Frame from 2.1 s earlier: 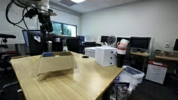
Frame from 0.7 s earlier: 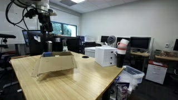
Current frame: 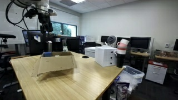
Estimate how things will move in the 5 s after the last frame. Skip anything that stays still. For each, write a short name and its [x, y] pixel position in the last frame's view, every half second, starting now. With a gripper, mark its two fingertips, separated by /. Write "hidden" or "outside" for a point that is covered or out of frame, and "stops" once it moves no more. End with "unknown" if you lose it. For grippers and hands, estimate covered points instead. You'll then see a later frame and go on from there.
gripper: [50, 38]/[45, 39] [50, 38]/[45, 39] [50, 38]/[45, 39] [50, 38]/[45, 39] [50, 38]/[45, 39] [50, 38]/[45, 39] [51, 38]/[46, 39] [53, 41]/[50, 40] [56, 45]/[54, 44] [59, 49]/[58, 48] [60, 50]/[59, 50]

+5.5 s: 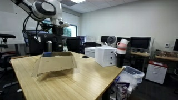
cardboard box: [56, 63] [56, 64] [56, 64] [56, 64] [58, 64] [60, 64] [60, 63] [59, 61] [57, 60] [56, 59] [56, 59]
gripper: [60, 50]/[59, 50] [62, 55]/[61, 53] [64, 58]/[64, 57] [66, 59]/[66, 58] [68, 58]/[68, 58] [70, 55]/[70, 55] [69, 54]/[70, 54] [68, 52]/[69, 52] [67, 49]/[68, 50] [66, 47]/[67, 48] [66, 47]/[67, 47]

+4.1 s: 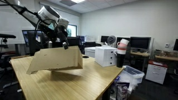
gripper: [67, 49]/[67, 49] [66, 47]/[67, 48] [67, 47]/[67, 47] [67, 46]/[67, 47] [66, 44]/[66, 45] [67, 44]/[67, 45] [68, 45]/[68, 45] [68, 45]/[68, 45] [68, 44]/[69, 45] [69, 44]/[70, 45] [70, 44]/[71, 45]

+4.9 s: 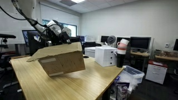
cardboard box: [59, 59] [59, 58] [59, 58] [59, 58] [58, 58] [60, 57] [60, 56] [61, 55] [62, 56] [63, 56] [63, 58]
gripper: [70, 44]/[71, 45] [71, 43]/[71, 44] [71, 43]/[71, 44] [71, 43]/[71, 44] [71, 43]/[71, 44] [72, 43]/[72, 43] [72, 42]/[72, 44] [72, 39]/[72, 46] [72, 35]/[72, 47] [74, 37]/[72, 47] [74, 45]/[70, 53]

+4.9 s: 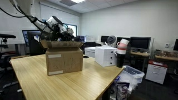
cardboard box: [63, 58] [63, 59] [63, 61] [62, 60] [61, 60] [60, 59] [60, 58] [60, 58] [60, 57] [60, 56] [60, 54]
gripper: [74, 44]/[71, 52] [72, 48]/[68, 54] [70, 48]/[65, 52] [69, 48]/[64, 49] [68, 47]/[63, 47] [66, 47]/[61, 45] [67, 46]/[62, 43] [66, 45]/[62, 41] [63, 42]/[60, 38] [61, 41]/[59, 36] [61, 42]/[59, 37]

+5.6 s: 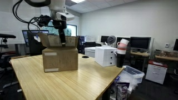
cardboard box: [60, 55] [60, 57] [60, 59] [62, 58] [62, 56] [63, 55] [62, 56] [61, 58] [59, 60] [57, 64] [57, 65]
gripper: [63, 47]/[62, 41] [66, 53]/[65, 47] [68, 54]/[67, 48] [69, 52]/[68, 48] [70, 49]/[70, 47] [70, 49]/[71, 47] [70, 49]/[71, 48] [69, 49]/[70, 49] [69, 50]/[70, 50] stops

